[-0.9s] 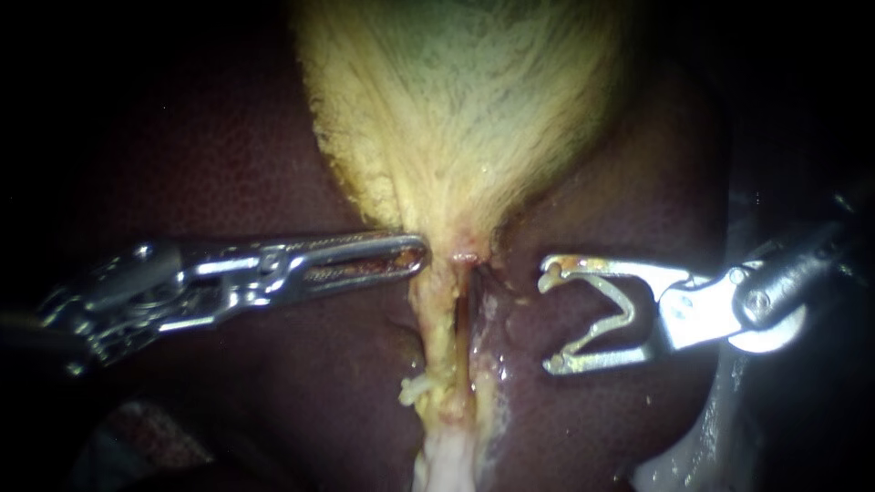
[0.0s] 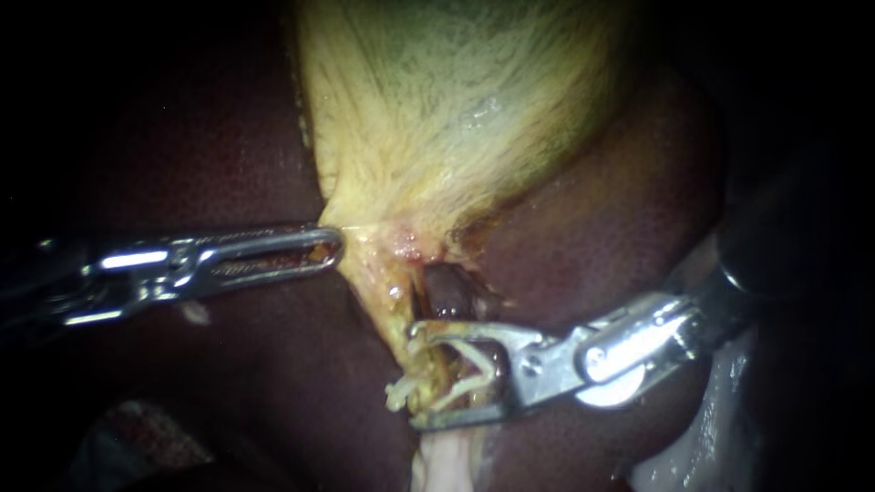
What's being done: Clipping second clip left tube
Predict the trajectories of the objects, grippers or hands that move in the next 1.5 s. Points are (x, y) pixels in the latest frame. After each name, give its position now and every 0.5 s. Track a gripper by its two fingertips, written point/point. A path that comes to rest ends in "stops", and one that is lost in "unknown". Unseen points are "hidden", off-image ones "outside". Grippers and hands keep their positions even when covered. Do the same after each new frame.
white surgical clip: (455, 372) (443, 357) (429, 358) (405, 375)
right gripper: (412, 329)/(413, 424) (409, 320)/(409, 406) (401, 320)/(396, 402) (374, 345)/(371, 420)

